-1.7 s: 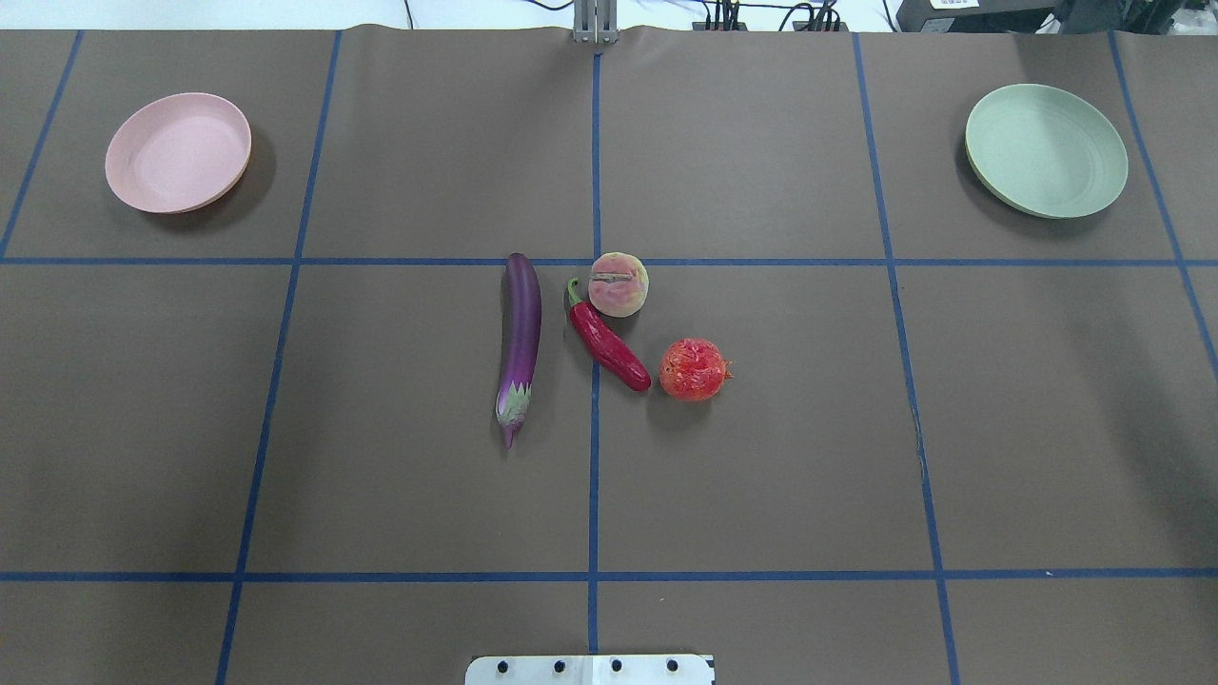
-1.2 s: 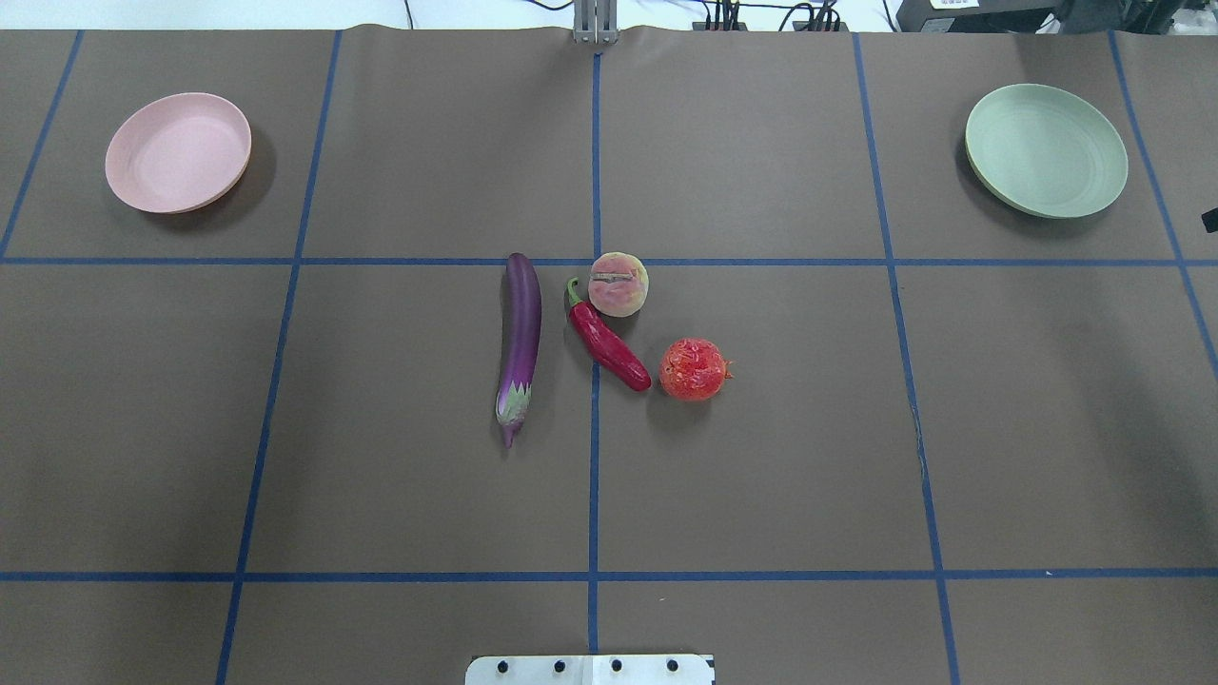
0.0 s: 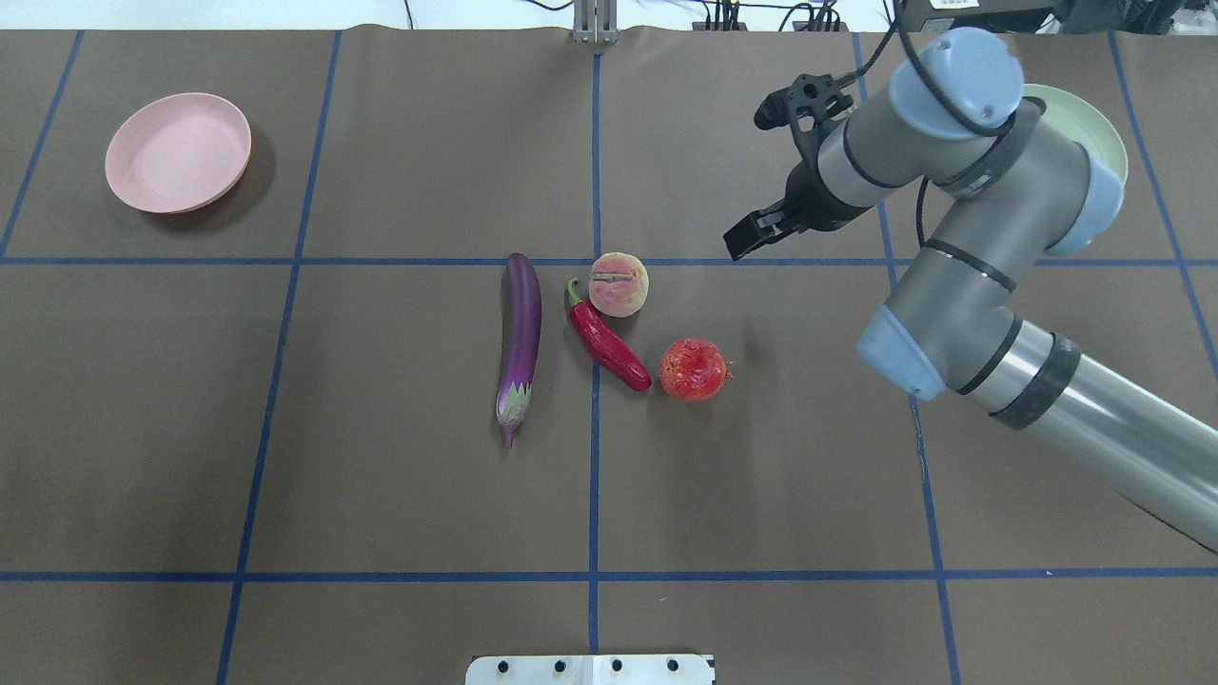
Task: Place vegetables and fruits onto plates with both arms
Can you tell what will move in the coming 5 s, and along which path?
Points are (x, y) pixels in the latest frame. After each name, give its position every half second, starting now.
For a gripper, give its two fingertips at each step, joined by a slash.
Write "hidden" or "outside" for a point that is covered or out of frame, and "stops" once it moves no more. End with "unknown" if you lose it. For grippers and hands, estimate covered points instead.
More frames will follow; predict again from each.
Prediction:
red pomegranate: (693, 369) (693, 369) (693, 369) (694, 372) (730, 302) (833, 207) (997, 109) (1085, 143) (1085, 183) hidden hidden
robot's right gripper: (736, 250)/(795, 224) (647, 303)/(714, 279) (652, 346)/(719, 322) (665, 388)/(728, 362) (669, 363)/(728, 343) (810, 205)/(869, 186) (968, 126)/(1019, 109) (1055, 156)/(1108, 140) (1042, 143)/(1107, 130) (904, 123)/(965, 101) (680, 208)/(745, 193)

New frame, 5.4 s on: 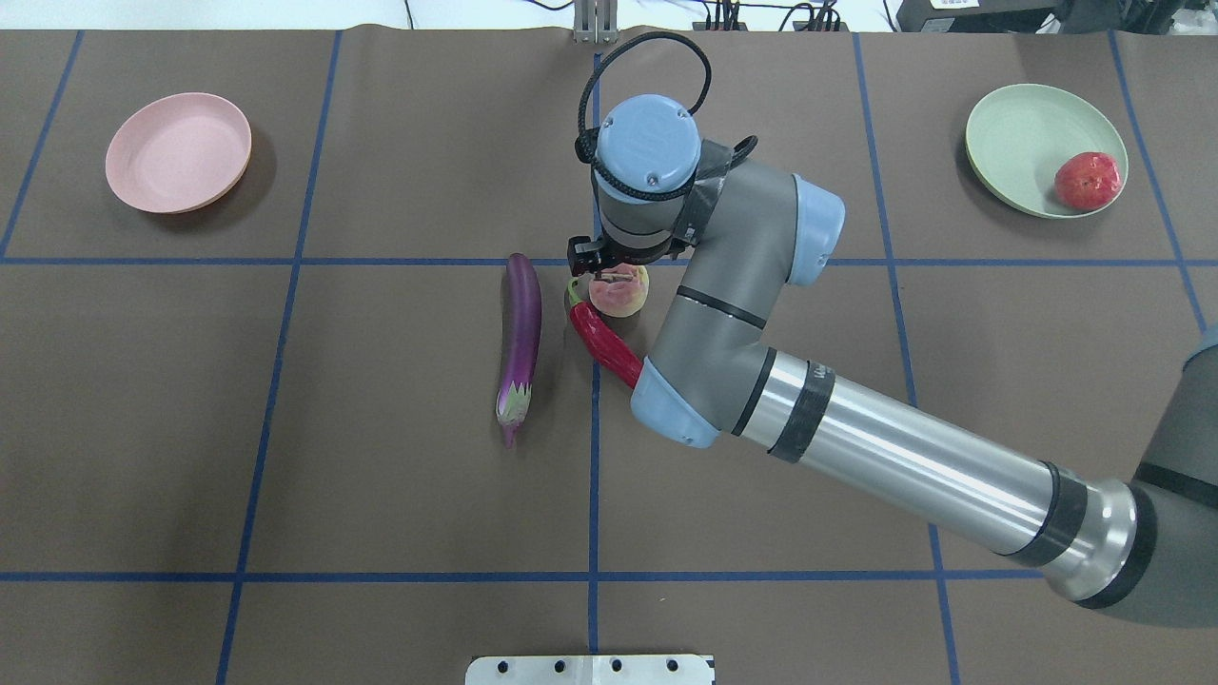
red pomegranate: (1085, 183) (1085, 183) (1085, 183) (1085, 183) (1085, 182) (1089, 180) (1094, 177) (1104, 172) stops
pink-yellow peach: (617, 284) (617, 284) (621, 269) (678, 196) (840, 111) (973, 136) (1049, 154) (1050, 163) stops
robot's left gripper: outside outside outside outside outside outside outside outside outside outside (213, 181)/(284, 186)
robot's right gripper: (602, 266)/(670, 249) (586, 290)/(653, 274) (594, 296)/(649, 282) (636, 193)/(693, 181) (831, 107)/(881, 92) (996, 136)/(1039, 117) (1042, 159)/(1092, 139) (1067, 113)/(1129, 103) (1195, 132)/outside outside outside

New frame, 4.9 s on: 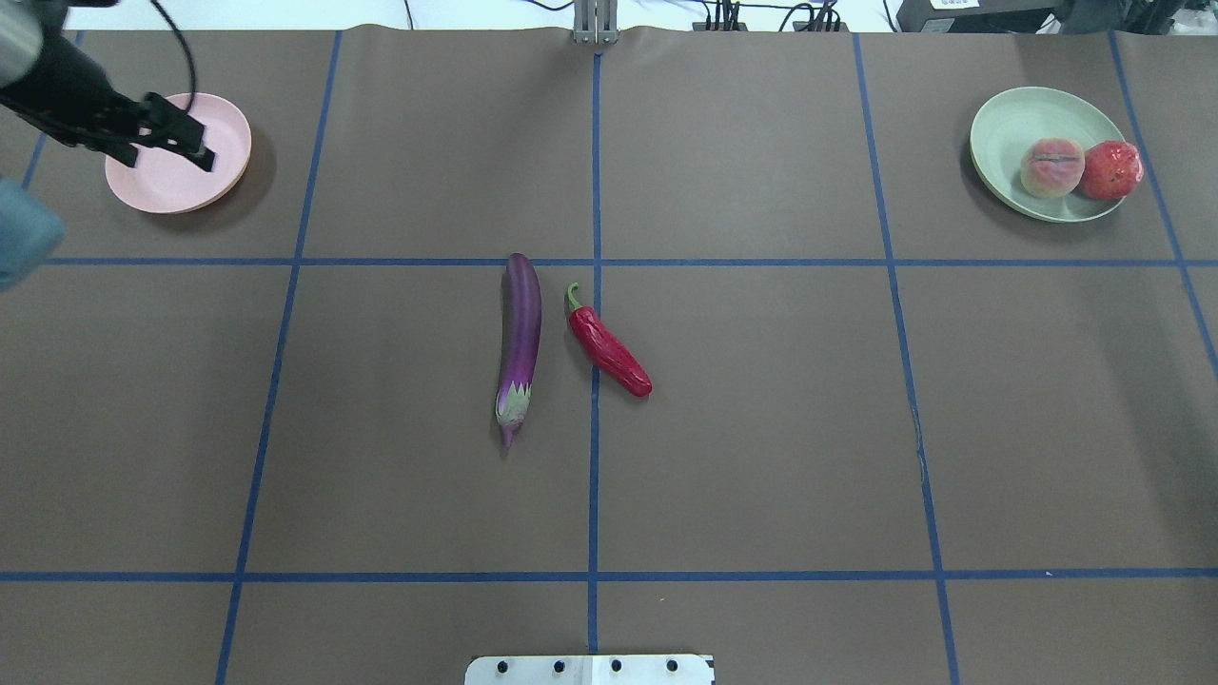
purple eggplant: (520, 346) (520, 346) (520, 346) (516, 346) (511, 340) (482, 293) (374, 169) (280, 159) (186, 150) stops
robot's left gripper: (135, 160)/(206, 167) (365, 264)/(434, 268) (474, 330)/(544, 326) (495, 341)/(541, 339) (503, 342)/(534, 341) (481, 294)/(507, 295) (352, 172)/(377, 179) (202, 111)/(224, 124) (155, 123)/(191, 148) (163, 99)/(219, 135) (290, 132)/(354, 150)

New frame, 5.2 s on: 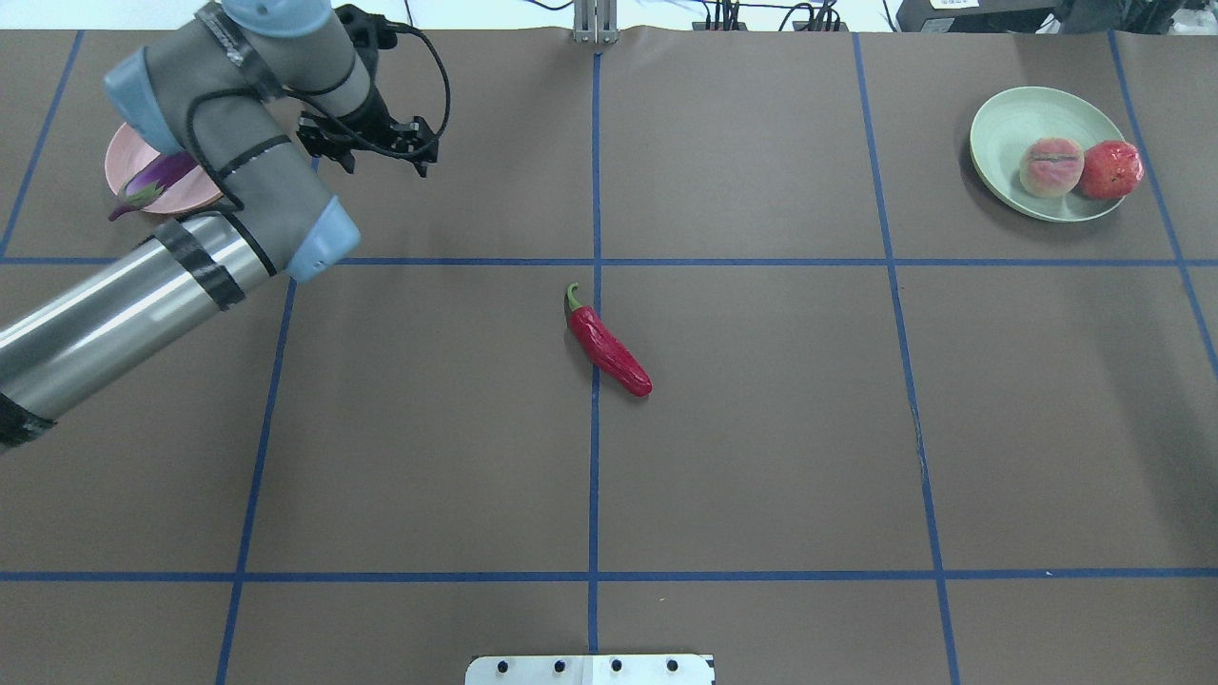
red chili pepper: (607, 346) (607, 346) (606, 348) (596, 349) (519, 274) (358, 162) (210, 104) (162, 118) (160, 129) stops
robot's left gripper: (356, 170)/(422, 174) (499, 280)/(563, 258) (565, 356)/(627, 330) (578, 361)/(612, 349) (524, 284)/(549, 281) (350, 154)/(374, 161) (187, 92)/(210, 103) (139, 95)/(162, 110) (120, 71)/(175, 108) (74, 47)/(143, 76) outside

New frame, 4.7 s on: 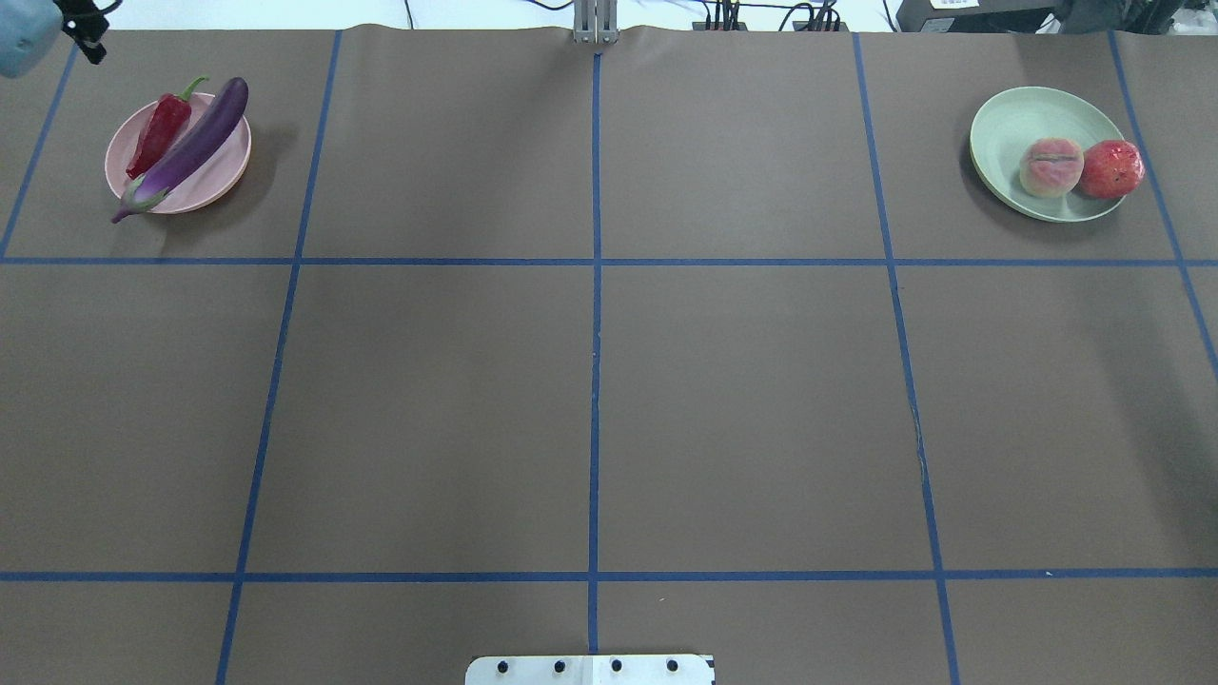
robot's left gripper: (23, 39)/(96, 65) outside outside outside outside outside stops

